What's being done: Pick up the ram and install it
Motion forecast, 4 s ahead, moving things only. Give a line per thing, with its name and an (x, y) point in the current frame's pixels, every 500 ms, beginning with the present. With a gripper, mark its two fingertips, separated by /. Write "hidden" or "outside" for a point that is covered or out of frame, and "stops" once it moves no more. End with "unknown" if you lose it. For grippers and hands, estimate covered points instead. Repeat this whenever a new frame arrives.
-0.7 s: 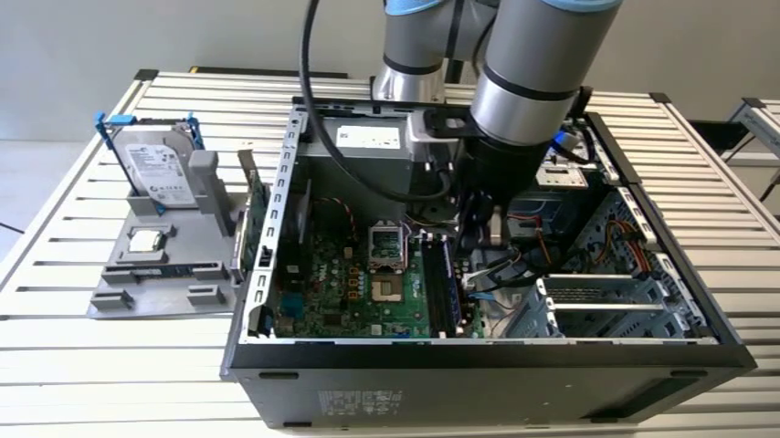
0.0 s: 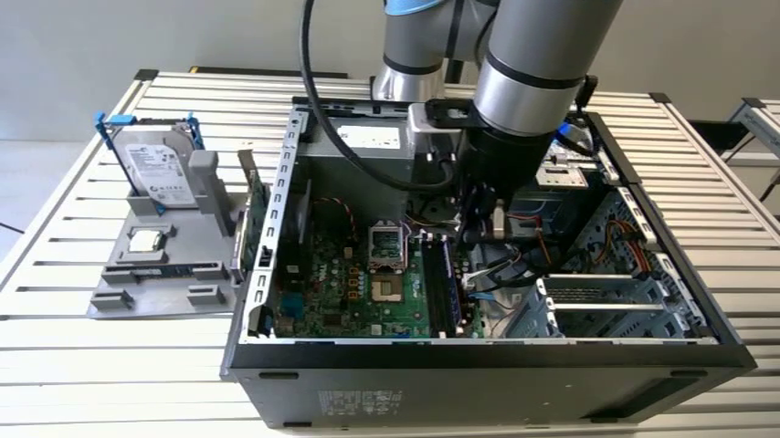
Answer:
RAM stick: (480, 241) (482, 236) (484, 231) (485, 229) (486, 226) (487, 223) (489, 219) stops
gripper: (465, 246)/(465, 246) (466, 242)/(466, 242) (467, 239)/(467, 239) (468, 237)/(468, 237) (469, 236)/(469, 236) (469, 234)/(469, 234) (470, 232)/(470, 232) stops

